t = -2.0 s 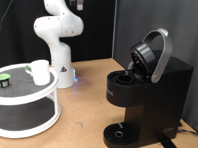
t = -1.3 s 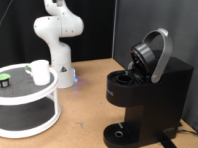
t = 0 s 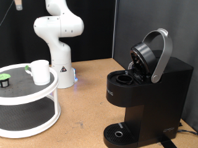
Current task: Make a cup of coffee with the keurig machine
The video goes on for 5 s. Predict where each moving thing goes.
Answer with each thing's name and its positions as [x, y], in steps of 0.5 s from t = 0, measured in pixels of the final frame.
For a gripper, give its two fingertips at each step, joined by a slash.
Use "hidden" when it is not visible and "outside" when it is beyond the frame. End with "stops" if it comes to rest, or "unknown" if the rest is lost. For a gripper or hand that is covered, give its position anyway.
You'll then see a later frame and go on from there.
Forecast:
gripper: [34, 9]/[32, 5] [16, 10]/[15, 6] [11, 11]/[11, 7] [12, 13]/[12, 9] [2, 20]/[7, 15] outside/[3, 23] outside/[5, 34] outside/[6, 39] outside/[7, 42] outside/[9, 44] outside/[9, 44]

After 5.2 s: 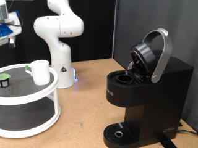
green-topped coffee pod: [4, 80] [4, 80] [4, 80] [4, 80] [4, 80] [5, 80] [5, 77] [4, 71] [2, 64] [4, 60] [8, 54]
gripper: outside/[10, 45] outside/[11, 51] outside/[11, 60] outside/[10, 65] outside/[10, 72] outside/[13, 76] [1, 83]/[11, 77] [2, 80]/[11, 75] outside/[6, 64] outside/[5, 62] [1, 63]/[7, 58]

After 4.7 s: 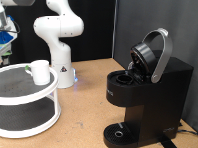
green-topped coffee pod: [6, 58] [10, 52] [26, 51] [37, 51] [48, 50] [60, 47] [72, 45] [86, 43] [96, 42] [100, 42] [108, 52]
gripper: outside/[5, 62] [3, 60]/[9, 55] [7, 56]/[13, 51] [26, 56]/[30, 51] [35, 56]/[38, 50] [51, 52]/[53, 48] [65, 49]/[65, 44] [77, 45]/[76, 40] [97, 44]/[92, 39] [106, 41]/[99, 35] [108, 47]/[101, 41]

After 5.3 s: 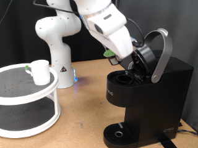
green-topped coffee pod: [112, 57] [120, 64] [122, 70] [122, 76] [123, 78] [124, 80] stops
gripper: [112, 53]/[105, 47] [121, 61]/[113, 55] [127, 68]/[119, 61] [127, 73]/[120, 67] [128, 80]/[121, 73] [130, 82]/[120, 73] [133, 83]/[120, 71] [131, 72]/[118, 61] [129, 70]/[116, 59] [120, 55]/[108, 47] [113, 39]/[101, 32]

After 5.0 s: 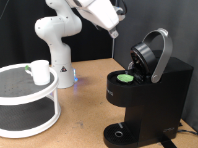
gripper: [113, 39]/[101, 32] [118, 36]/[106, 30] [137, 36]/[122, 29] [147, 30]/[131, 25] [166, 20]/[148, 17] [179, 13]/[160, 11] [185, 18]/[169, 14] [184, 25]/[177, 23] [178, 30]/[178, 30] [176, 33]/[176, 33] [171, 36]/[171, 36]

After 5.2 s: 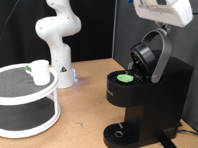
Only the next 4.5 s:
coffee maker lid with silver handle: [150, 56] [148, 56] [146, 57] [141, 58] [138, 62] [135, 66] [133, 70] [132, 73] stops
gripper: [170, 36]/[170, 36] [165, 31]/[165, 31] [160, 30]/[160, 30] [153, 30]/[153, 30] [143, 32]/[143, 32] [130, 39]/[130, 39] [120, 48]/[120, 48] [114, 60]/[114, 60] [111, 66]/[111, 66] [110, 68]/[110, 68]

